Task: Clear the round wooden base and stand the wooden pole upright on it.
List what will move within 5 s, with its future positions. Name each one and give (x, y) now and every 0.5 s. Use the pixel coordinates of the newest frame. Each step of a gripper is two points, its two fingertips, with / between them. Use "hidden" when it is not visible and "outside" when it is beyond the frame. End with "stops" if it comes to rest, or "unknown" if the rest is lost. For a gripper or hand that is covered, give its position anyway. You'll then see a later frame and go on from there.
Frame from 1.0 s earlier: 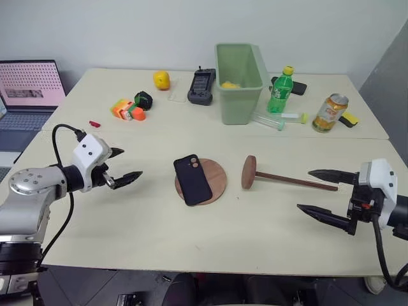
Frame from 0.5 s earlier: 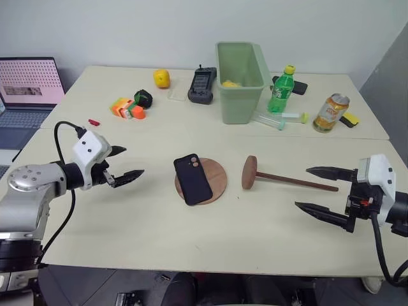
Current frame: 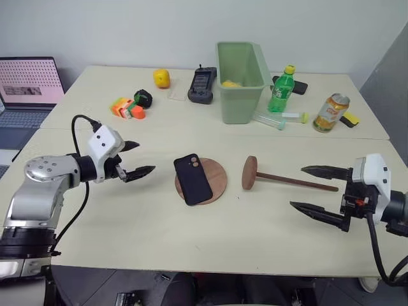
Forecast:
black phone case: (193, 180) (193, 180) (193, 180) (187, 173) (179, 164) (143, 159) (115, 163) (87, 168) (78, 174) stops
left gripper: (140, 145)/(156, 166) (169, 142)/(182, 161) (182, 145)/(191, 157) (176, 144)/(182, 151) (166, 141)/(170, 143) (138, 133)/(146, 138) (127, 131)/(140, 140) (116, 128)/(134, 142) (207, 166)/(207, 193) (219, 176)/(217, 203) (219, 178)/(217, 205)
right gripper: (301, 169)/(289, 202) (271, 170)/(259, 203) (255, 173)/(245, 207) (255, 170)/(244, 204) (255, 169)/(245, 203) (252, 166)/(244, 201) (251, 165)/(244, 202) (249, 164)/(245, 202) (275, 164)/(268, 194) (277, 172)/(273, 196) (269, 177)/(268, 189)

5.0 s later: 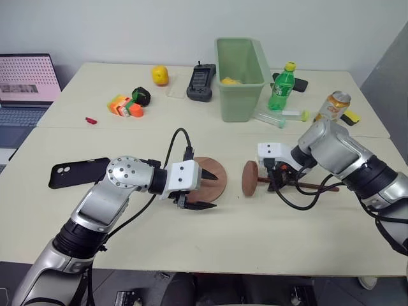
wooden pole with disc top: (278, 182) (250, 157) (214, 125) (189, 109) (183, 113) (182, 116) (184, 119) (186, 121) (187, 122) (187, 125) (180, 125)
left gripper: (219, 178)/(217, 205) (200, 175)/(199, 200) (176, 170)/(178, 194) (161, 166)/(164, 188) (159, 168)/(162, 191) (158, 168)/(162, 191) (157, 168)/(161, 191) (157, 168)/(161, 190) (158, 167)/(161, 190) (159, 165)/(162, 188) (157, 170)/(161, 192)
right gripper: (269, 177)/(268, 189) (242, 156)/(240, 165) (209, 128)/(205, 134) (184, 114)/(180, 120) (179, 118)/(174, 123) (178, 121)/(173, 126) (179, 125)/(174, 130) (180, 128)/(176, 132) (181, 129)/(177, 134) (181, 132)/(177, 136) (177, 132)/(173, 137)

